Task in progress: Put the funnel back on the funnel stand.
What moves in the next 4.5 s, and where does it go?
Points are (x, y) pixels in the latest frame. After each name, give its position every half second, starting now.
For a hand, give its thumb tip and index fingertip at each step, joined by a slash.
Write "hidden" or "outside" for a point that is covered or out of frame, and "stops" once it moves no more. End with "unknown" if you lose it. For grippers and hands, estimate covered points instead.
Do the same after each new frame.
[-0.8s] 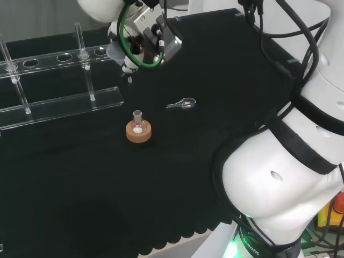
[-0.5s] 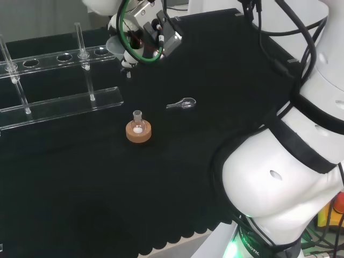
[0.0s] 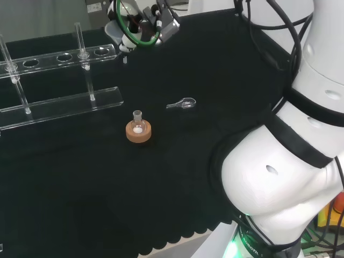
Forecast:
translucent plastic funnel: (118, 39) (120, 23) (105, 20) (101, 21) (97, 27) (99, 37) (100, 47) (99, 50) stops
five-fingered robot hand: (119, 55)/(125, 51) (120, 39)/(125, 34) (105, 36)/(110, 31) (101, 37)/(106, 32) (98, 41)/(103, 37) (98, 49)/(101, 43) (100, 54)/(101, 46) (104, 51)/(104, 42) (107, 46)/(111, 38) (110, 43)/(116, 37)

